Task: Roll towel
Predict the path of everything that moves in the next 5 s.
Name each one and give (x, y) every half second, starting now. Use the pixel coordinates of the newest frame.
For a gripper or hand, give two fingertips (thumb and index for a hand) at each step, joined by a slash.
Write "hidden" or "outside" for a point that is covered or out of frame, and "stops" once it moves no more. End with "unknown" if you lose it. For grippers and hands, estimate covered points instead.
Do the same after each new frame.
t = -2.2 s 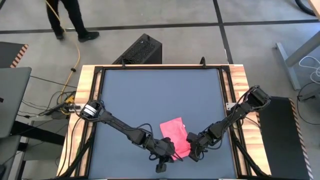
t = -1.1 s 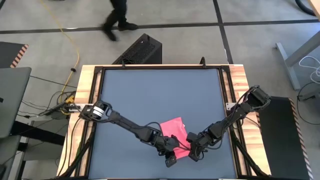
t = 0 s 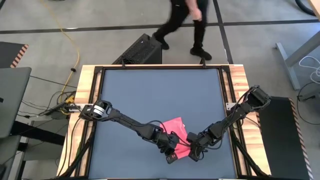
hand on the left: (201, 18)/(199, 21) (235, 37)/(233, 40) (284, 72)/(280, 76) outside outside outside outside outside outside outside outside
hand on the right: outside (289, 22)/(285, 23) (307, 55)/(302, 55) outside outside outside outside outside outside outside outside
robot's left gripper: (174, 154)/(174, 154) (175, 159)/(175, 159) (170, 160)/(170, 160) (173, 159)/(173, 159) (173, 158)/(173, 158) (173, 158)/(173, 158) stops
robot's right gripper: (191, 152)/(192, 149) (191, 152)/(192, 149) (191, 152)/(192, 149) (190, 151)/(192, 148) (191, 151)/(192, 148) (193, 152)/(194, 149) (191, 154)/(194, 148) (193, 149)/(195, 144) (196, 160)/(196, 154) (191, 157)/(190, 154) (192, 153)/(192, 153)

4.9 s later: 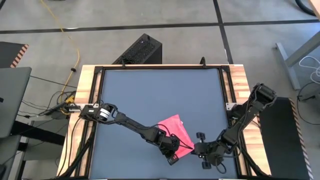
robot's left gripper: (173, 155)/(173, 155) (173, 155)/(173, 155) (174, 155)/(174, 155) (174, 155)/(174, 155) (174, 155)/(174, 155) (174, 155)/(174, 155) (175, 155)/(175, 155) (181, 157)/(181, 157) (182, 156)/(182, 156) (182, 153)/(182, 153) (178, 151)/(178, 151)
robot's right gripper: (191, 155)/(191, 153) (193, 151)/(193, 151) (192, 156)/(192, 155) (189, 155)/(189, 155) (186, 153)/(186, 153) (184, 149)/(184, 149) (185, 148)/(185, 148) stops

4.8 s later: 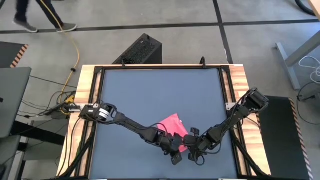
robot's left gripper: (181, 153)/(181, 153) (177, 151)/(177, 151) stops
robot's right gripper: (186, 146)/(186, 146) (185, 146)/(186, 146) (184, 148)/(185, 145) (189, 147)/(190, 143) (192, 154)/(191, 150) (194, 147)/(193, 143) (192, 152)/(191, 149) (190, 149)/(189, 147) (191, 148)/(189, 141) (191, 148)/(189, 142) (192, 150)/(190, 145)

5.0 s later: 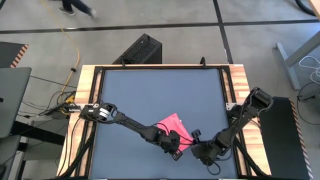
robot's left gripper: (177, 150)/(177, 150) (177, 150)/(177, 150) (177, 150)/(177, 150) (177, 151)/(177, 151) (177, 150)/(177, 150) (179, 151)/(179, 151) (183, 151)/(183, 151) (180, 153)/(180, 153) (177, 153)/(179, 157) stops
robot's right gripper: (192, 150)/(190, 145) (191, 148)/(189, 143) (189, 144)/(188, 139) stops

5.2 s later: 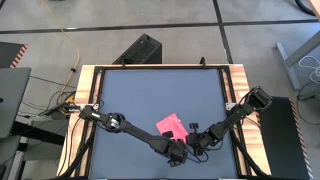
robot's left gripper: (175, 147)/(176, 151) (175, 148)/(176, 152) (175, 142)/(175, 145) (176, 147)/(177, 149) (173, 149)/(174, 151) (172, 152)/(173, 154) (175, 154)/(176, 156) (178, 147)/(179, 150) (176, 148)/(177, 150) (174, 151)/(176, 154) (174, 151)/(175, 152)

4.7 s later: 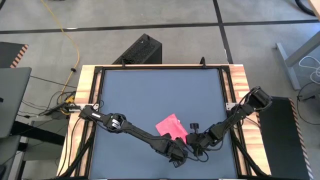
pink towel: (174, 132) (176, 133) (179, 137) (181, 139) (182, 139) (181, 139) (179, 139) stops
robot's left gripper: (174, 151)/(175, 154) (175, 152)/(175, 152) (178, 157)/(178, 157) (180, 160)/(180, 160) (178, 157)/(178, 157) (176, 157)/(176, 157) (174, 157)/(174, 157) (175, 155)/(175, 155) stops
robot's right gripper: (190, 142)/(190, 141) (191, 144)/(191, 143) (195, 147)/(195, 146) (198, 150)/(198, 149) (198, 149)/(198, 148) (197, 147)/(197, 147) (198, 146)/(199, 142) (195, 147)/(196, 142) (193, 148)/(193, 144) (194, 158)/(192, 154) (192, 156)/(191, 150)

